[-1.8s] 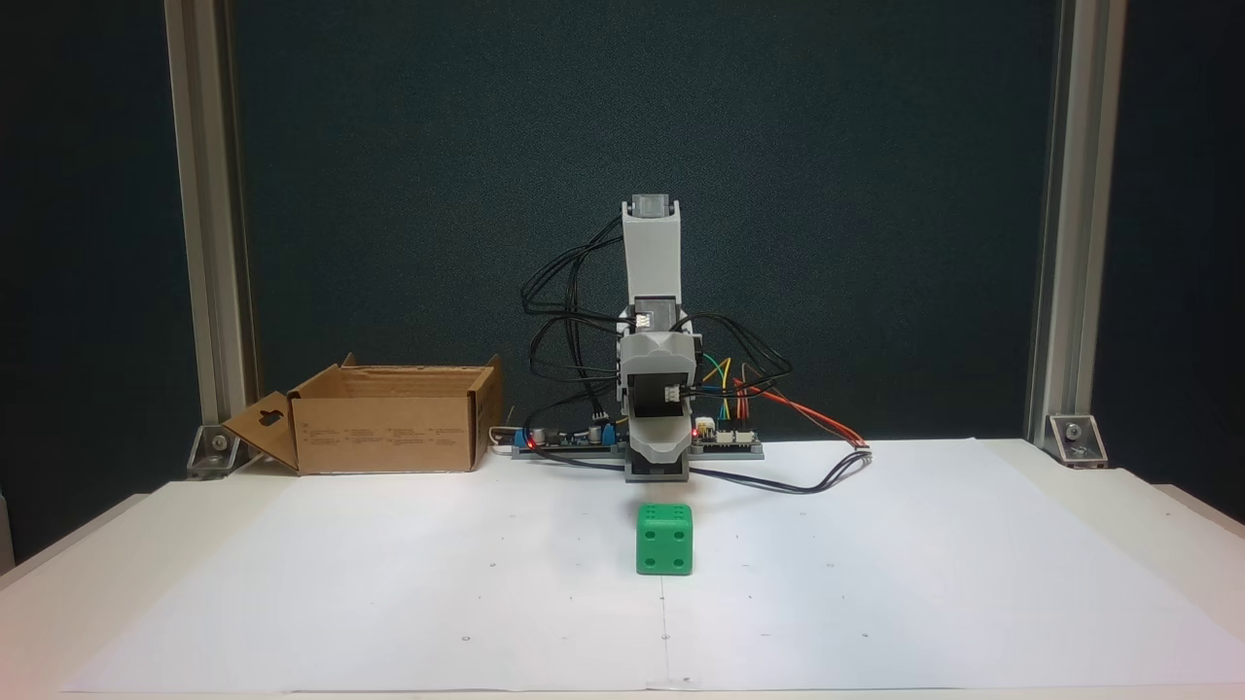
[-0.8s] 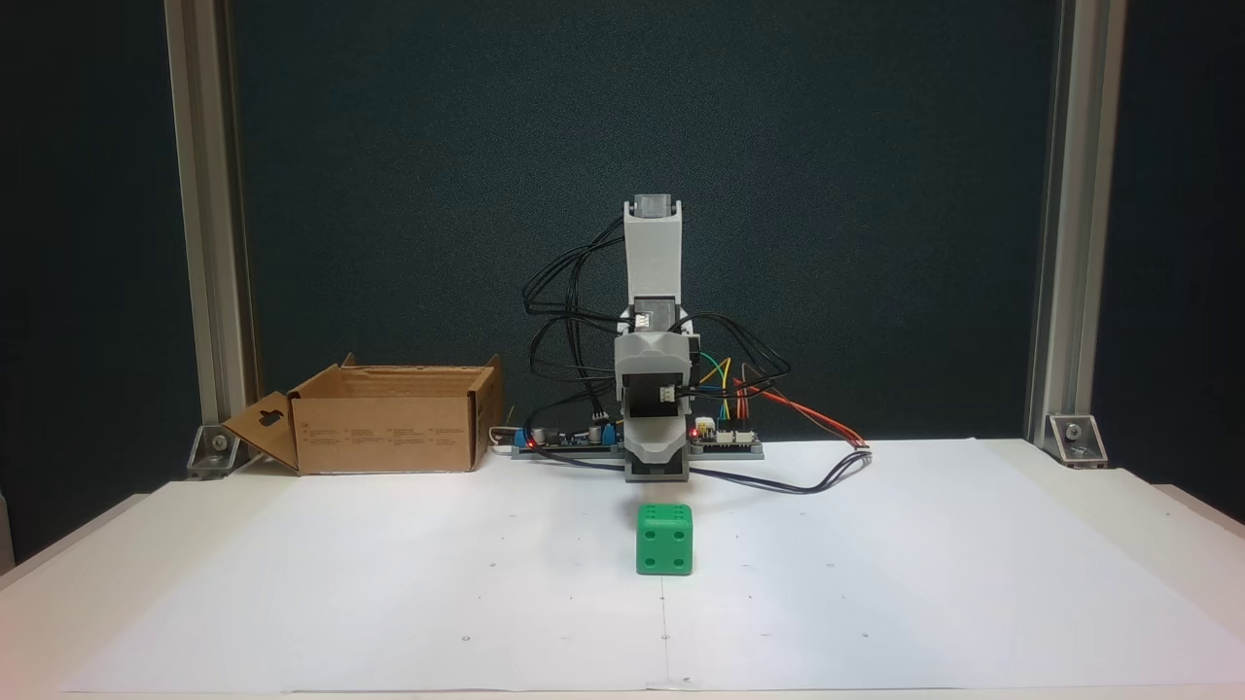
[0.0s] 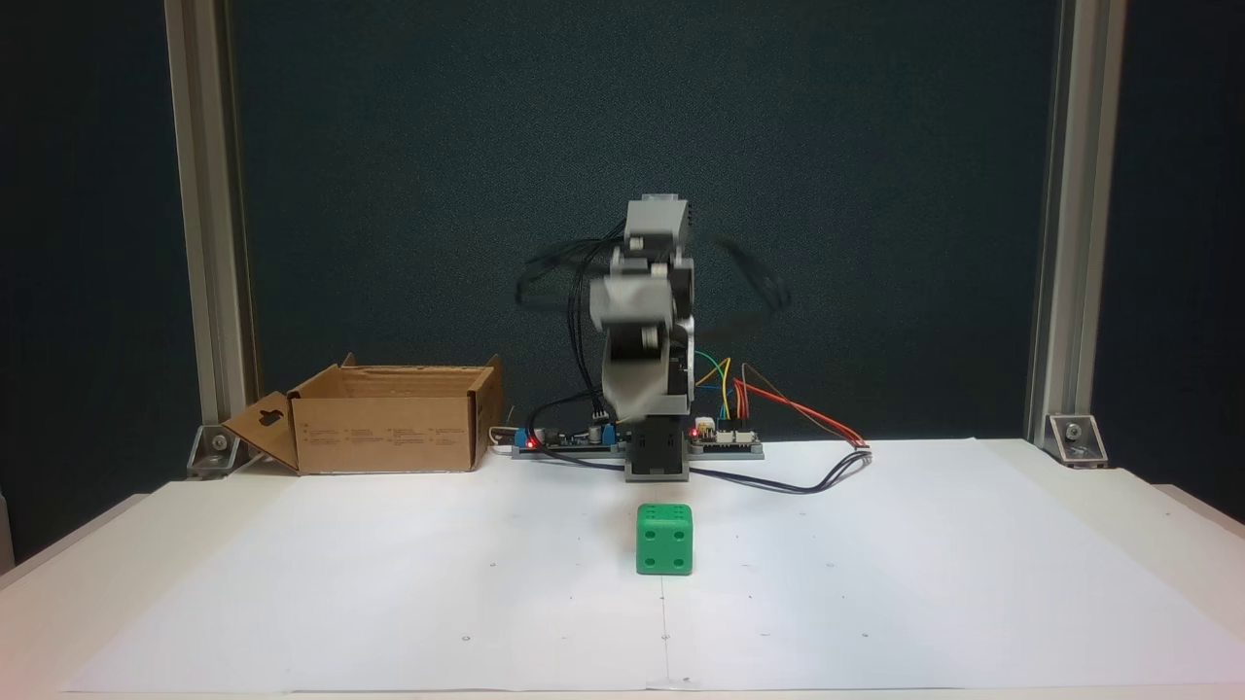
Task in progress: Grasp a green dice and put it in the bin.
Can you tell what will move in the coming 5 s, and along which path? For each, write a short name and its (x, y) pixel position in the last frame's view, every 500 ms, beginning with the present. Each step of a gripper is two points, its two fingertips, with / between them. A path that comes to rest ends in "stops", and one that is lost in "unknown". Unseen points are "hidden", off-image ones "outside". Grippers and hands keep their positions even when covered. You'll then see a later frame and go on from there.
gripper: (626, 272)/(635, 359) (638, 309)/(651, 359) (642, 342)/(654, 361) (642, 408)/(654, 408) (649, 436)/(659, 429) (651, 489)/(661, 479) (664, 532)/(670, 509) (668, 555)/(672, 528) (673, 582)/(676, 553) (666, 597)/(672, 567) (659, 606)/(666, 575)

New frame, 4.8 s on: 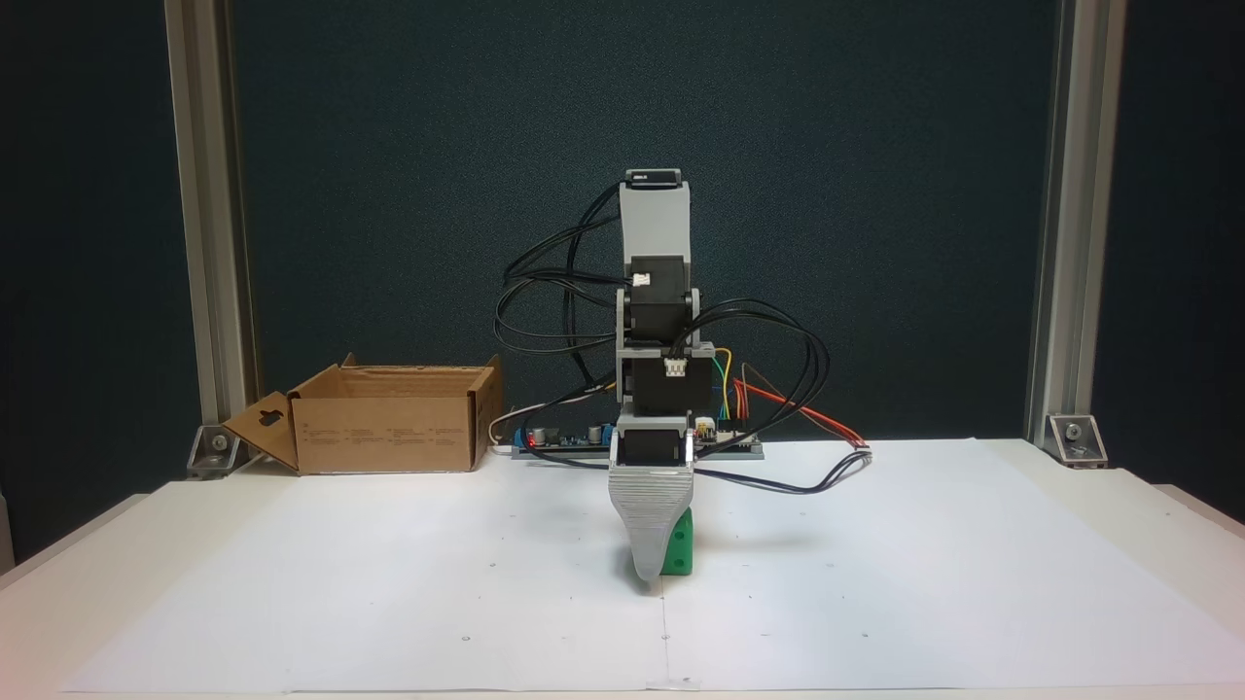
green dice: (665, 539) (665, 539) (664, 540) (662, 443) (597, 366) (459, 352) (389, 366) hidden hidden hidden hidden
gripper: (657, 600)/(665, 570) (660, 610)/(667, 579) (664, 603)/(667, 586) (661, 541)/(665, 529) (599, 387)/(613, 387) (393, 353)/(426, 358) (349, 357)/(376, 367) (330, 356)/(382, 373) (264, 209)/(314, 264) (559, 196)/(579, 277) (672, 176)/(674, 270)

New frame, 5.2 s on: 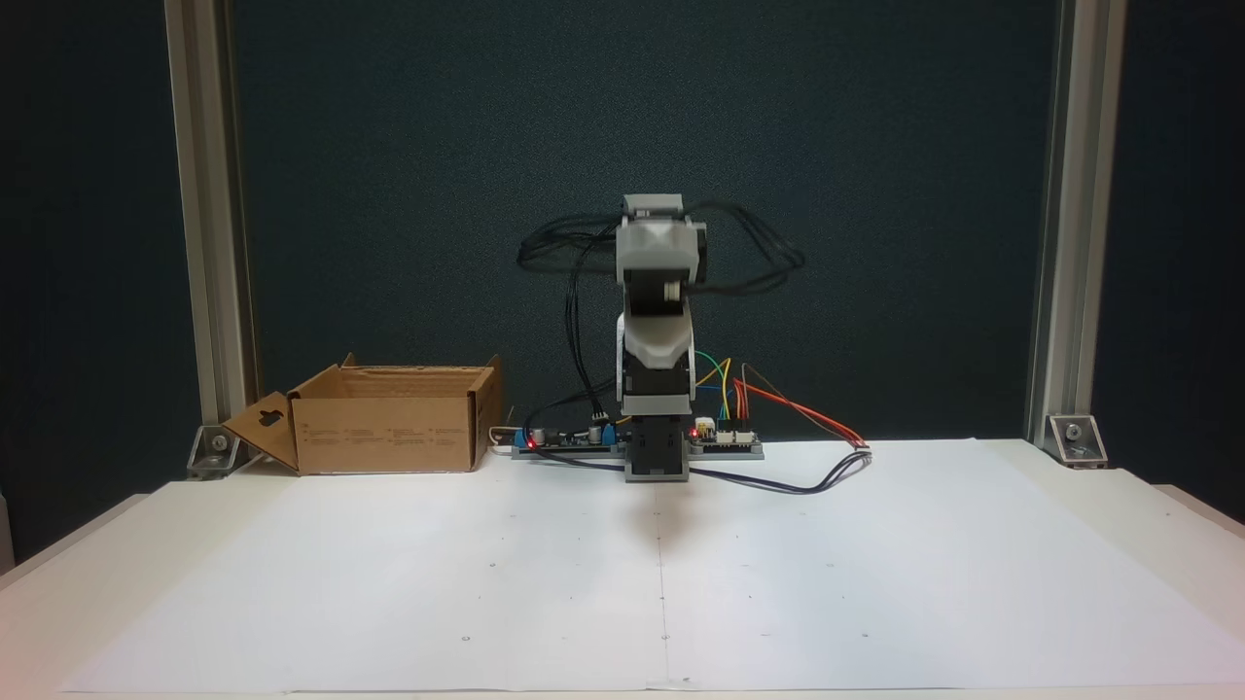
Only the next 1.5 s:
gripper: (666, 195)/(669, 290) (665, 238)/(669, 331) (664, 265)/(667, 352) (661, 297)/(665, 382)

